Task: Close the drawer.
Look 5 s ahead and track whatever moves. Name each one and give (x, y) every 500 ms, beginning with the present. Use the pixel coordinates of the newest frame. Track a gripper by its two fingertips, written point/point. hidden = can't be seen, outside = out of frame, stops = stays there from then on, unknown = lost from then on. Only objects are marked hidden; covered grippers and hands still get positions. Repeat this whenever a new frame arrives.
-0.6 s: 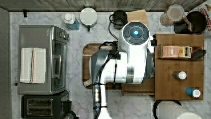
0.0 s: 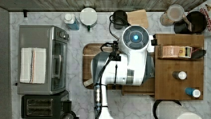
wooden drawer with black handle: (137, 66) (137, 66) (137, 66) (137, 66) (137, 66) (137, 66) (137, 66) (138, 66) (145, 66) (155, 66) (166, 66)
gray potato chip bag: (141, 71) (141, 71) (141, 71) (141, 71) (141, 71) (141, 71) (141, 71) (142, 71) (148, 71) hidden hidden
gripper: (127, 53)/(125, 51) (123, 53)/(121, 51) (107, 55)/(104, 54) (98, 57)/(95, 56) (98, 55)/(95, 55) (99, 62)/(96, 62) (102, 67)/(99, 66) (107, 65)/(105, 65) (119, 67)/(116, 67) (133, 66)/(131, 66) (143, 65)/(141, 65)

